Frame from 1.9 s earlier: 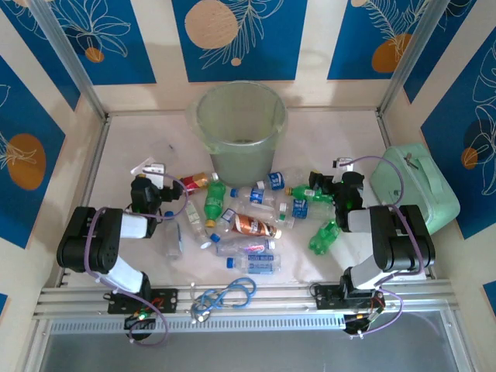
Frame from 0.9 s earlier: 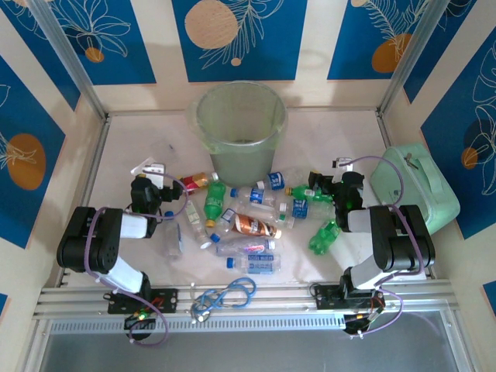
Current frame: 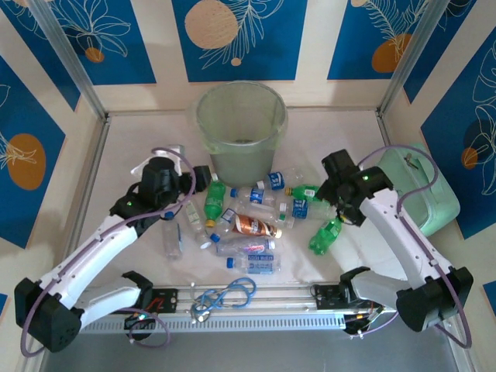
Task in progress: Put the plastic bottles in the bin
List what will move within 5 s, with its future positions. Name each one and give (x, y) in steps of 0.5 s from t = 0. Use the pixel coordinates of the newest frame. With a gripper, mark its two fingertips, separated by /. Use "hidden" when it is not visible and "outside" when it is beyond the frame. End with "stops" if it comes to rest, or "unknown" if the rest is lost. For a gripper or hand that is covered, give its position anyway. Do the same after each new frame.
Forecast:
green bottle with yellow cap: (326, 235) (326, 235) (326, 235) (326, 235) (325, 233) (319, 206) (288, 159) (266, 148) (260, 147) (249, 120) (234, 101)
robot's left gripper: (181, 170)/(204, 167) (194, 161)/(217, 161) (197, 163)/(218, 162) (198, 162)/(220, 162) (198, 160)/(220, 160) (203, 156)/(228, 157) (246, 162)/(260, 172) (251, 161)/(264, 174) (253, 162)/(261, 170) (243, 146)/(255, 152) (225, 102)/(240, 104)
robot's right gripper: (329, 197)/(355, 214) (322, 225)/(344, 239) (320, 225)/(340, 239) (318, 228)/(337, 241) (320, 228)/(335, 239) (313, 200)/(327, 209) (282, 149)/(295, 156) (260, 146)/(272, 152) (254, 147)/(266, 154) (282, 135)/(302, 148) (309, 165)/(329, 181)

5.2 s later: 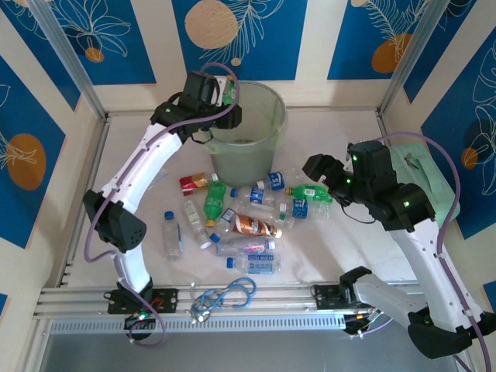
clear bottle with blue cap: (172, 236) (172, 236) (172, 236) (172, 236) (171, 236) (171, 236) (171, 224) (175, 183) (187, 178) (194, 169) (208, 135)
robot's left gripper: (222, 113)/(238, 115) (208, 118)/(234, 121) (152, 165)/(181, 161) (151, 220)/(178, 214) (155, 234)/(178, 226) (159, 235)/(177, 229) (162, 230)/(176, 225) (168, 176)/(181, 168) (187, 173)/(195, 163) (190, 173)/(198, 160) (146, 156)/(169, 139)
robot's right gripper: (308, 167)/(327, 183) (303, 169)/(322, 184) (287, 174)/(309, 187) (277, 172)/(302, 183) (269, 173)/(292, 182) (265, 172)/(287, 181) (249, 178)/(271, 181) (201, 207)/(223, 194) (186, 200)/(207, 187) (190, 196)/(204, 188) (201, 168)/(214, 162)

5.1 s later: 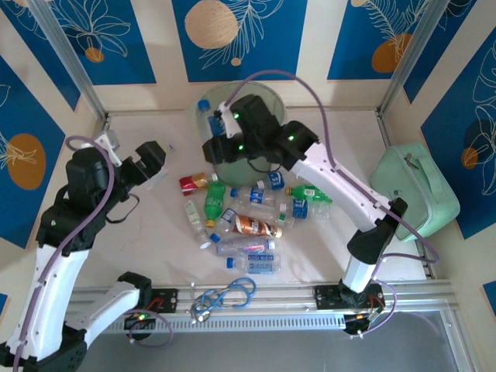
clear bottle with blue cap: (211, 129) (226, 134) (241, 140) (239, 141) hidden hidden hidden hidden hidden hidden hidden
clear bottle with white cap and label: (196, 223) (196, 223) (196, 223) (196, 223) (197, 224) (198, 209) (199, 191) (200, 172) (203, 164) (215, 139) (231, 115)
robot's left gripper: (135, 163)/(160, 147) (160, 208)/(184, 194) (171, 217)/(192, 204) (178, 218)/(197, 205) (182, 220)/(198, 208) (183, 218)/(196, 209) (181, 200)/(192, 191) (191, 167)/(197, 156) (196, 159)/(200, 147) (170, 160)/(187, 143) (156, 187)/(179, 171)
robot's right gripper: (208, 152)/(221, 147) (227, 113)/(244, 113) (230, 114)/(254, 116) (217, 148)/(240, 143) (216, 186)/(239, 178) (219, 186)/(241, 179) (220, 188)/(241, 182) (211, 195)/(231, 189) (212, 191)/(222, 188) (222, 168)/(232, 165) (236, 128)/(249, 129)

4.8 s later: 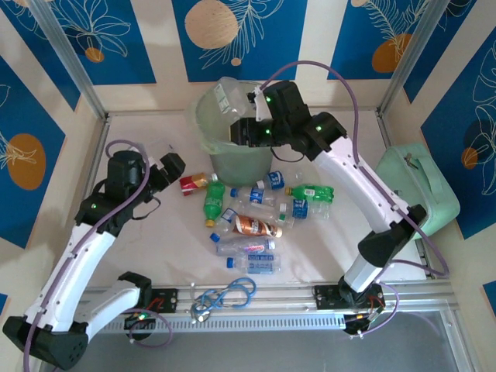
clear bottle with white cap and label: (233, 105) (229, 129) hidden hidden hidden hidden hidden hidden hidden hidden hidden
bottle with red and gold label: (197, 182) (197, 182) (197, 182) (197, 182) (197, 183) (195, 185) (193, 188) (191, 190) (189, 193) (200, 188) (214, 182)
robot's left gripper: (157, 178)/(179, 161) (159, 195)/(182, 179) (168, 187)/(184, 173) (177, 161)/(191, 151) (182, 178)/(195, 170) (185, 190)/(202, 181) (186, 192)/(206, 187) (186, 195)/(203, 191) (183, 199)/(199, 194) (184, 186)/(197, 180) (209, 176)/(223, 183)
robot's right gripper: (233, 135)/(244, 134) (237, 124)/(257, 125) (234, 152)/(255, 150) (236, 179)/(256, 177) (237, 174)/(256, 173) (237, 175)/(256, 174) (236, 175)/(257, 174) (234, 178)/(256, 176) (234, 178)/(255, 177) (233, 177)/(253, 176) (224, 146)/(243, 148)

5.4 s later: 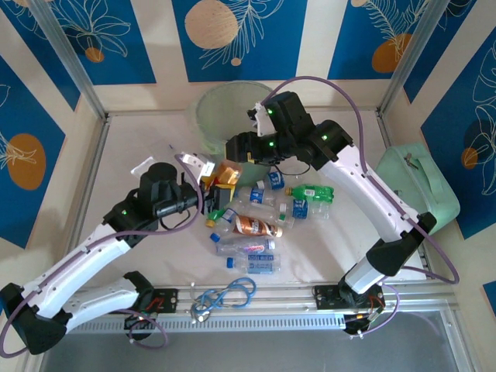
bottle with red and gold label: (226, 177) (227, 173) (233, 154) (242, 121) (244, 139) (235, 144) stops
green bottle with yellow cap: (218, 203) (218, 203) (218, 203) (218, 203) (218, 203) (218, 203) (216, 203) (215, 202) (212, 204) (204, 198) (201, 179)
robot's left gripper: (219, 177)/(232, 187) (217, 176)/(232, 187) (198, 169)/(225, 180) (192, 189)/(217, 189) (193, 199)/(217, 195) (192, 206)/(216, 203) (201, 200)/(224, 201) (204, 201)/(224, 202) (201, 203)/(219, 203) (196, 201)/(212, 199) (191, 179)/(201, 170)
robot's right gripper: (228, 155)/(245, 156) (232, 155)/(241, 156) (245, 126)/(252, 128) (255, 101)/(262, 103) (252, 94)/(269, 100) (252, 126)/(270, 129) (256, 166)/(276, 169) (254, 169)/(275, 171) (254, 170)/(274, 172) (252, 171)/(271, 173) (222, 190)/(239, 188)

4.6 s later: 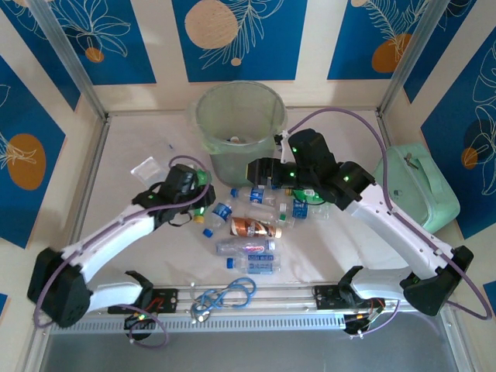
green bottle with yellow cap: (201, 195) (201, 175) (202, 161) (204, 157) (208, 149) (228, 110) (248, 90) (237, 126) (235, 139) stops
robot's left gripper: (194, 196)/(210, 193) (194, 177)/(202, 167) (206, 163)/(206, 153) (208, 159)/(207, 150) (208, 163)/(208, 149) (172, 156)/(189, 143) (176, 183)/(196, 174) (181, 193)/(201, 185) (194, 207)/(215, 202) (204, 213)/(229, 215) (209, 213)/(227, 216)
robot's right gripper: (249, 172)/(268, 173) (217, 193)/(233, 190) (208, 194)/(223, 192) (208, 188)/(218, 186) (212, 187)/(218, 186) (227, 146)/(233, 146) (245, 118)/(251, 120) (247, 113)/(261, 119) (249, 122)/(264, 127) (249, 160)/(265, 164) (246, 165)/(263, 168)

